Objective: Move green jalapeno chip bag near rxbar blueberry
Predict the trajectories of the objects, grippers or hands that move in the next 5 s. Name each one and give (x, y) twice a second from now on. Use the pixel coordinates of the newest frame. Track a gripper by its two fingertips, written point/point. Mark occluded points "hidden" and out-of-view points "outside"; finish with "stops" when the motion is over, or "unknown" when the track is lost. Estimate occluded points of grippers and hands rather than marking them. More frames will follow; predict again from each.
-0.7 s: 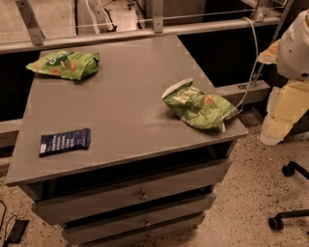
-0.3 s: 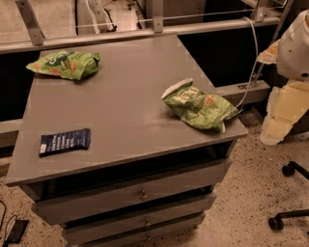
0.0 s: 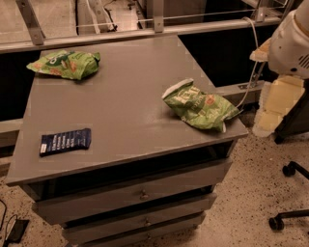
green jalapeno chip bag: (199, 106) (199, 106) (199, 106) (199, 105) (199, 101) (198, 93) (196, 79) (186, 67) (160, 63) (134, 62) (112, 67)
robot gripper with yellow fingers: (261, 133)/(251, 58) (239, 122)/(232, 59) (220, 119)/(217, 67) (210, 118)/(208, 86) (206, 110)/(204, 93) (205, 97)/(203, 89) (203, 83)/(200, 75) (194, 70)/(191, 62) (169, 66)/(167, 58) (144, 66)/(142, 57) (125, 71)/(122, 62)

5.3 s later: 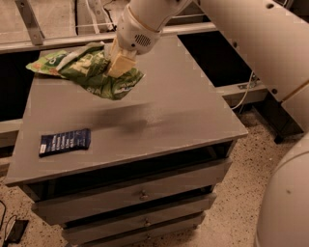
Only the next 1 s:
green jalapeno chip bag: (98, 72) (91, 77) (84, 82)
robot gripper with yellow fingers: (112, 76)/(110, 66) (105, 81)/(103, 71) (98, 86)/(97, 76)

